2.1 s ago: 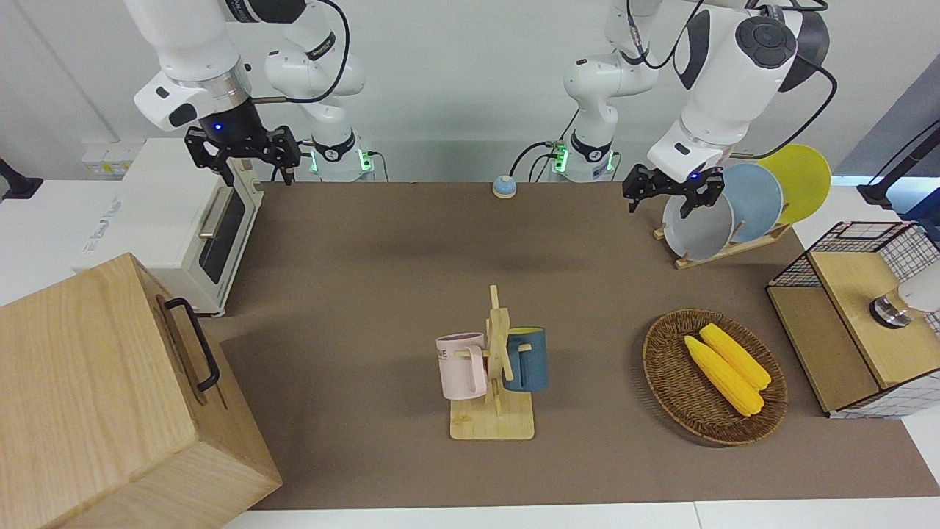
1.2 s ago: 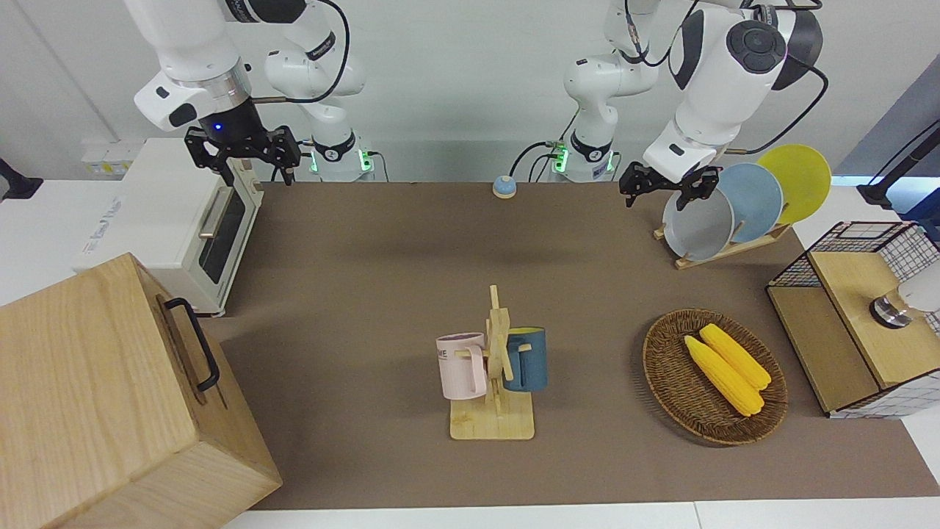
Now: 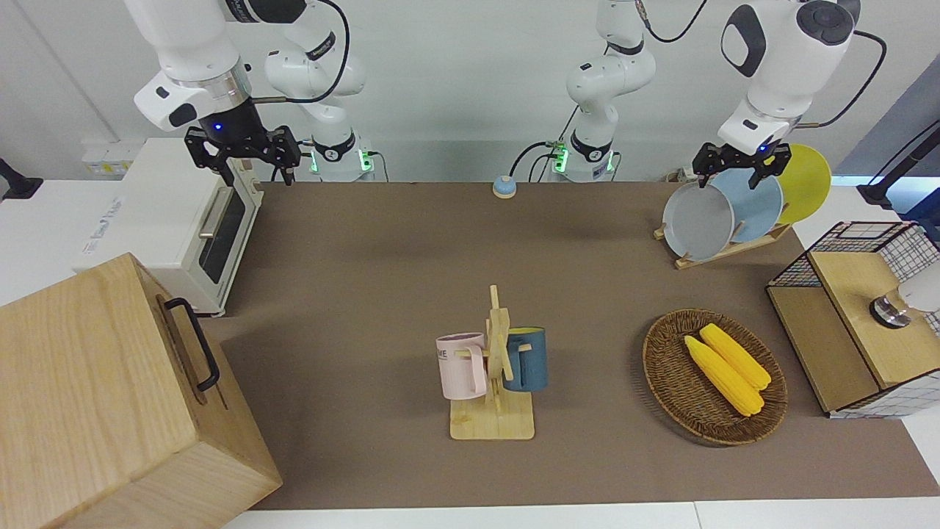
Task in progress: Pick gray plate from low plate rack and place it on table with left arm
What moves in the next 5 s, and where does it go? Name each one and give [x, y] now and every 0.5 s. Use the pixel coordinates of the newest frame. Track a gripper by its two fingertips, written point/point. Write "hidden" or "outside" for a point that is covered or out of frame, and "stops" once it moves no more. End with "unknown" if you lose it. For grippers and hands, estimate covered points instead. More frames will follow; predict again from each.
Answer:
gray plate: [698, 222] [698, 222] [698, 222] [698, 222] [698, 222] [697, 221] [699, 215] [706, 198] [695, 174] [659, 164] [628, 172]
robot's left gripper: [703, 184]/[749, 185] [695, 189]/[739, 188] [704, 196]/[746, 195] [696, 206]/[737, 207] [692, 210]/[731, 211] [708, 214]/[713, 214] [708, 212]/[712, 212] [717, 190]/[720, 190] [710, 164]/[714, 163] [673, 154]/[677, 153] [640, 162]/[643, 163]

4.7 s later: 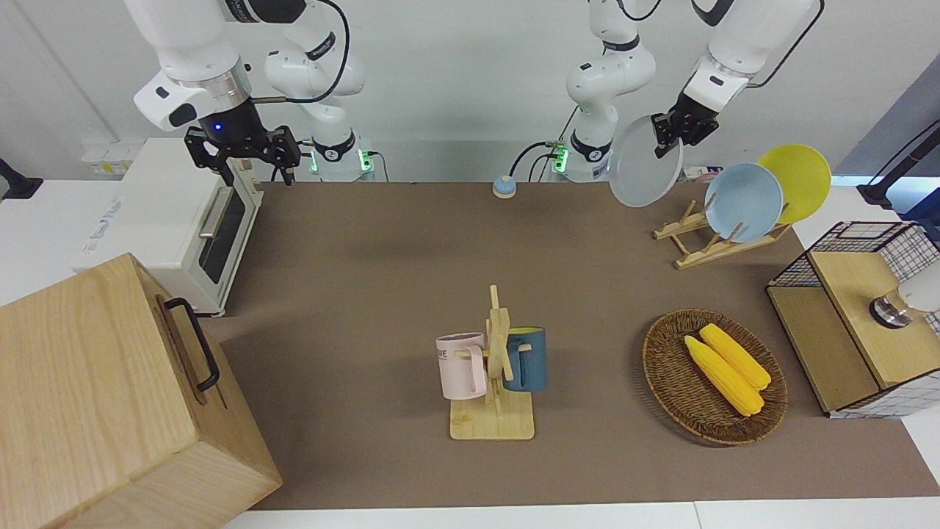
gray plate: [645, 162] [620, 177] [602, 192] [593, 207] [583, 221] [578, 232] [575, 236] [575, 247] stops
robot's left gripper: [659, 155]/[662, 155] [633, 167]/[636, 167] [614, 191]/[616, 192] [601, 203]/[603, 203] [593, 216]/[596, 217] [591, 228]/[593, 229] [590, 234]/[595, 235] [587, 232]/[615, 238] [604, 234]/[636, 236] [627, 221]/[665, 220] [657, 205]/[698, 202]

